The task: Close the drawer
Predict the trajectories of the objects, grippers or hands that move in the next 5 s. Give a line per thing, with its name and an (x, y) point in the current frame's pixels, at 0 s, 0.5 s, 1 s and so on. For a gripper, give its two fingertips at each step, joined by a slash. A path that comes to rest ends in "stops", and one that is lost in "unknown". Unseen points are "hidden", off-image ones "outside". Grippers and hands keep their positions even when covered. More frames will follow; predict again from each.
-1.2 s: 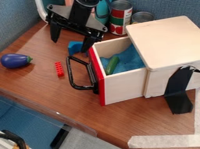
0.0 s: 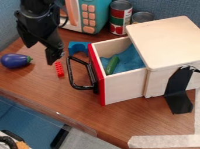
wooden drawer with red front and black handle: (122, 68) (122, 68) (122, 68) (122, 68) (124, 68) (131, 67) (143, 64) (155, 62) (158, 62) (161, 61) (162, 61)
black robot gripper: (29, 47)/(50, 65) (32, 52)/(41, 73) (40, 59)/(43, 81) (49, 67)/(49, 91) (56, 70)/(58, 92) (64, 70)/(69, 92) (76, 67)/(82, 86) (82, 64)/(89, 83) (72, 63)/(81, 81) (62, 61)/(73, 80) (55, 61)/(68, 79)

